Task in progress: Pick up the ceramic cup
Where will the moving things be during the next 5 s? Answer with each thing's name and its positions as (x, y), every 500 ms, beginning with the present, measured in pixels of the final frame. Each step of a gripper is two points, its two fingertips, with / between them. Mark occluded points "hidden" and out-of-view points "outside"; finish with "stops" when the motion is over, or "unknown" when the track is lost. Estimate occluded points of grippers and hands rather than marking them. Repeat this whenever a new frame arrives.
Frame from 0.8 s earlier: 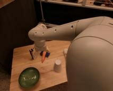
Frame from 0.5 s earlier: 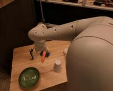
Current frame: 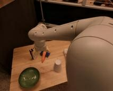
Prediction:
robot's right gripper: (34, 55)/(48, 52) (34, 55)/(48, 52) (34, 55)/(48, 52) (37, 55)/(50, 53) (46, 58)/(59, 58) (49, 55)/(61, 55) (50, 58)/(62, 58) (49, 62)/(62, 62) (49, 63)/(61, 64) (49, 62)/(61, 63) (49, 63)/(60, 63)

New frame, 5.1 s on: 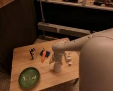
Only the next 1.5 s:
white ceramic cup: (58, 66) (56, 66) (55, 65) (54, 63)
robot's right gripper: (50, 63)/(60, 63) (53, 63)/(55, 63) (53, 63)/(55, 63) (54, 57)/(55, 57)

